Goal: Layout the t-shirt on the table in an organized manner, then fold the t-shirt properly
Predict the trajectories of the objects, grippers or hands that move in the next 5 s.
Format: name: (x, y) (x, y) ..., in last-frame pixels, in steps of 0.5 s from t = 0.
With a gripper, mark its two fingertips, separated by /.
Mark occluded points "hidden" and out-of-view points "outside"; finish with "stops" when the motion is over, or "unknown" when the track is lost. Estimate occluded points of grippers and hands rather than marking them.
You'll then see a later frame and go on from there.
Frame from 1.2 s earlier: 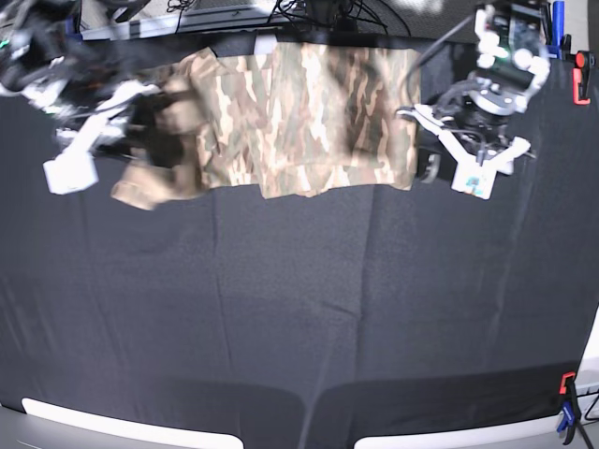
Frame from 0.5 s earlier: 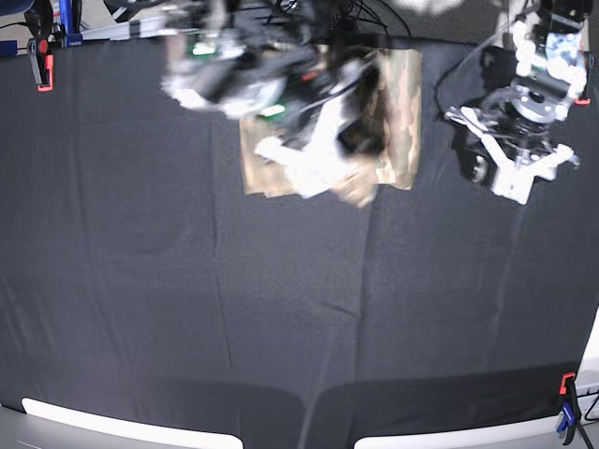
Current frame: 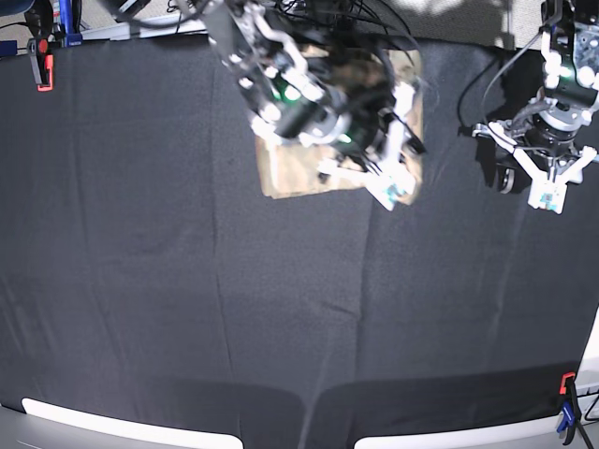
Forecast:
camouflage t-shirt: (340, 122) (351, 123) (350, 123) (348, 135) (345, 155) (343, 180) (343, 182) (343, 176) stops
robot's left gripper: (529, 196)/(501, 189) (529, 187)/(501, 180) (435, 134)/(434, 134) (368, 51)/(368, 51) (393, 85)/(393, 85) (408, 169)/(408, 169) (415, 205)/(415, 205) (435, 204)/(435, 204) (439, 52)/(439, 52) outside outside
robot's right gripper: (445, 162)/(443, 164) (484, 142)/(466, 169) (311, 237)/(311, 237) (246, 240)/(246, 240) (247, 242)/(247, 242) (260, 212)/(260, 212) (288, 139)/(288, 139) (248, 141)/(248, 142) (169, 45)/(169, 45) outside outside

